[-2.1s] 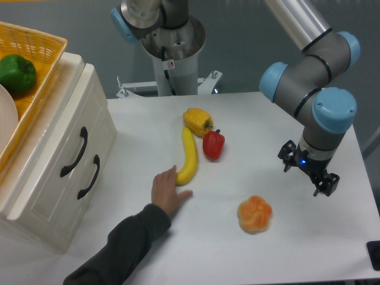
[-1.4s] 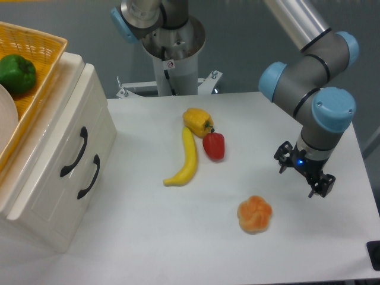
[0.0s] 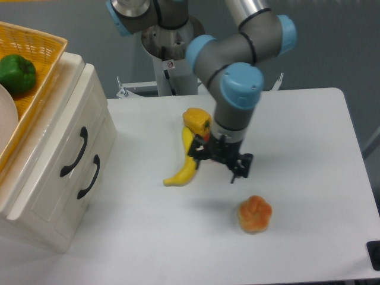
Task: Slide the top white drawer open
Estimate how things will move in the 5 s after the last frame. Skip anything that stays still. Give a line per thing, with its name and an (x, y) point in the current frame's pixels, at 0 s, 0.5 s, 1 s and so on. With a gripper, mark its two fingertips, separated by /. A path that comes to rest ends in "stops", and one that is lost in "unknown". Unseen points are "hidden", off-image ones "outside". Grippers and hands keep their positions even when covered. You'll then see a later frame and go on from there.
gripper: (230, 179)/(198, 166) (186, 178)/(152, 167) (143, 167)/(109, 151) (117, 165)/(84, 147) (108, 166)/(75, 148) (109, 168)/(77, 150) (109, 169)/(77, 151) (108, 170)/(76, 153) (113, 173)/(81, 155) stops

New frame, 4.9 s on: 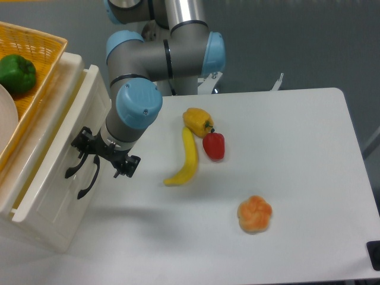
white drawer with black handle: (34, 145) (40, 147) (44, 148) (46, 148) (46, 148) (48, 149) (53, 150) (59, 152) (66, 153) (72, 155) (79, 156)
gripper: (115, 173)/(83, 156) (124, 173)/(92, 156) (130, 175)/(97, 158) (132, 175)/(99, 159) (132, 176)/(100, 160) (133, 176)/(100, 160) (139, 176)/(107, 160) (147, 177)/(115, 161) (155, 179)/(122, 162) (164, 180)/(131, 164) (169, 181)/(137, 165)

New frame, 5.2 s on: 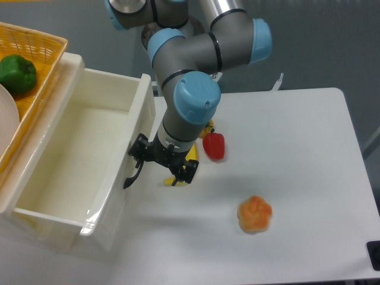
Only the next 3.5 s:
white drawer with black handle: (81, 157) (87, 158) stops
gripper: (173, 182)/(140, 166) (180, 182)/(147, 166) (184, 183)/(152, 167) (187, 183)/(154, 167) (181, 184)/(148, 168) (188, 185)/(154, 169) (229, 199)/(194, 182) (273, 202)/(244, 181)

